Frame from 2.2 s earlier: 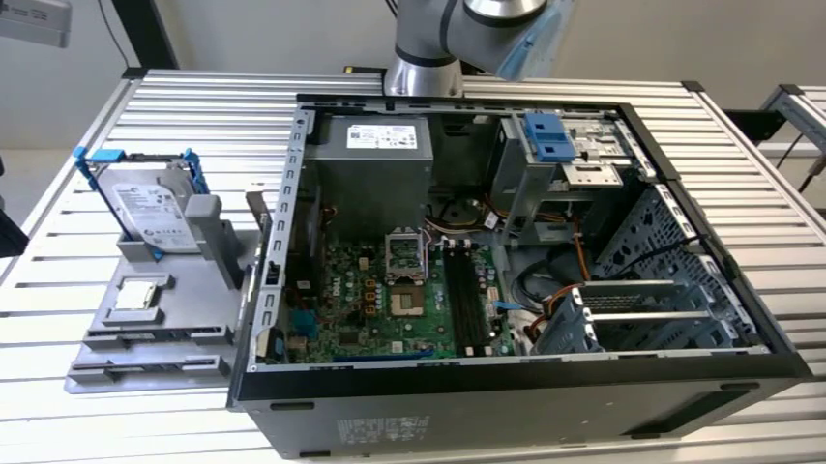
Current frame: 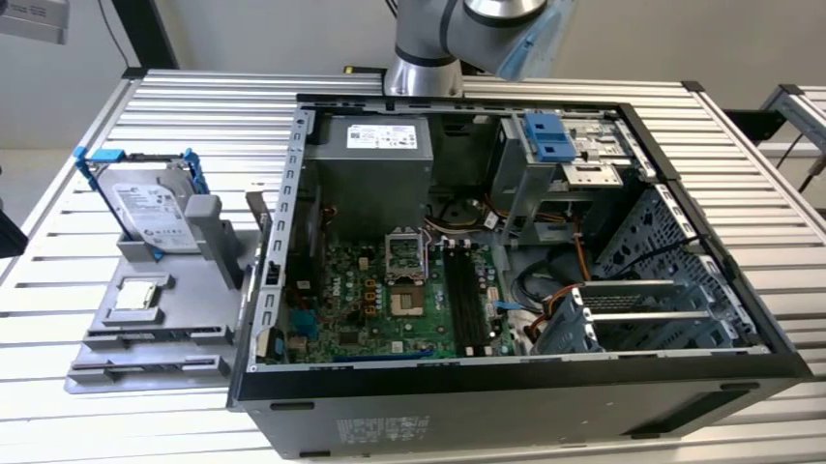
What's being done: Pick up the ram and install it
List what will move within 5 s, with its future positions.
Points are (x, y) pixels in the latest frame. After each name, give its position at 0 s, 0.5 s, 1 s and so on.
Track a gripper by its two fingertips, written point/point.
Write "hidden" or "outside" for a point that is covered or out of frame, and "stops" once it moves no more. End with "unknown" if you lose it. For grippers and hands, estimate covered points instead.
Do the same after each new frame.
gripper: (9, 250)/(9, 250) (9, 251)/(9, 251) (9, 251)/(9, 251) (9, 251)/(9, 251) (10, 251)/(10, 251) (17, 256)/(17, 256) (25, 261)/(25, 261) (34, 267)/(34, 267) (36, 269)/(36, 269) (30, 251)/(20, 268) (39, 238)/(13, 284)

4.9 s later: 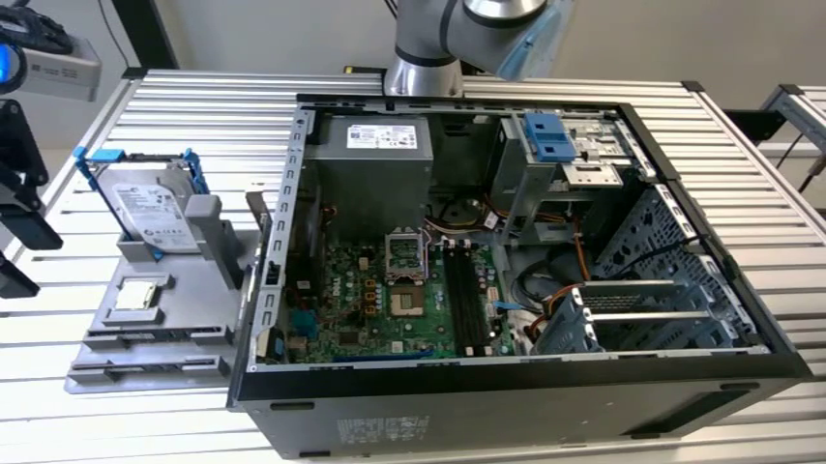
gripper: (37, 240)/(14, 280) (49, 231)/(10, 299) (64, 224)/(5, 320) (72, 224)/(10, 323) (77, 224)/(16, 321) stops

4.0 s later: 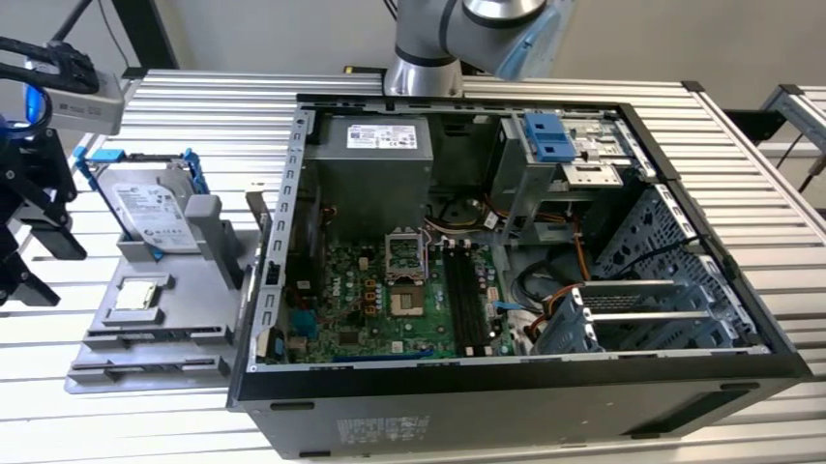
gripper: (80, 226)/(19, 323) (81, 226)/(20, 323) (81, 227)/(20, 324) (85, 230)/(25, 326) (92, 236)/(34, 331) (99, 241)/(44, 334) (104, 242)/(54, 334) (106, 247)/(57, 339) (107, 252)/(60, 344) (108, 253)/(61, 345) (112, 259)/(66, 350)

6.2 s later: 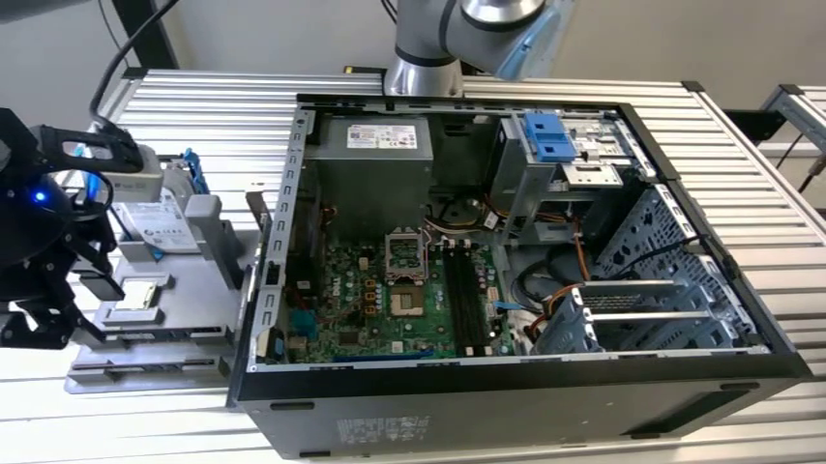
gripper: (119, 269)/(75, 359) (123, 275)/(82, 364) (128, 280)/(88, 369) (132, 289)/(94, 377) (134, 300)/(98, 390) (136, 306)/(106, 394) (141, 310)/(111, 398) (147, 314)/(112, 401) (152, 316)/(118, 401) (156, 315)/(125, 398) (159, 319)/(128, 401)

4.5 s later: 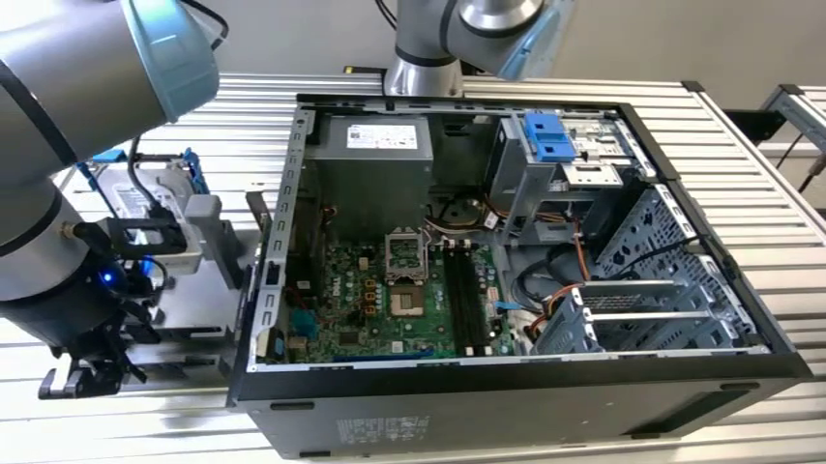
RAM stick: (146, 369) (146, 369) (146, 369) (146, 369) (146, 369) (146, 370) (146, 370) (146, 370) (138, 363) (130, 356) (121, 349)
gripper: (156, 315)/(125, 398) (159, 319)/(128, 401) (159, 321)/(128, 404) (159, 324)/(127, 407) (162, 334)/(136, 404) (158, 344)/(140, 392) (154, 355)/(145, 380) (150, 366)/(149, 368) (145, 363)/(145, 363) (135, 355)/(135, 355) (126, 348)/(126, 348)

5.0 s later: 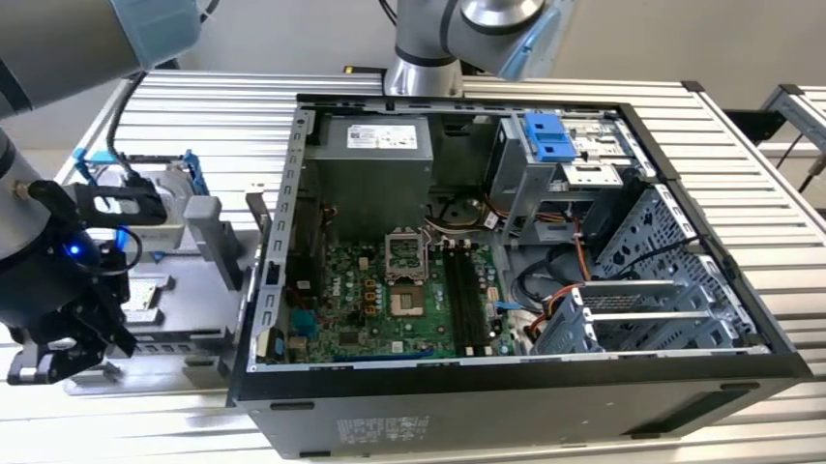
RAM stick: (121, 349) (115, 342) (110, 337) (107, 333) (104, 330) (102, 328) (99, 326) (97, 322) (94, 319) (91, 315) (89, 312)
gripper: (126, 348)/(126, 348) (117, 340)/(117, 340) (110, 334)/(110, 334) (106, 331)/(106, 331) (103, 329)/(103, 329) (99, 326)/(99, 326) (97, 324)/(97, 324) (93, 321)/(93, 321) (88, 318)/(88, 318) (84, 314)/(84, 314) (81, 312)/(81, 312)

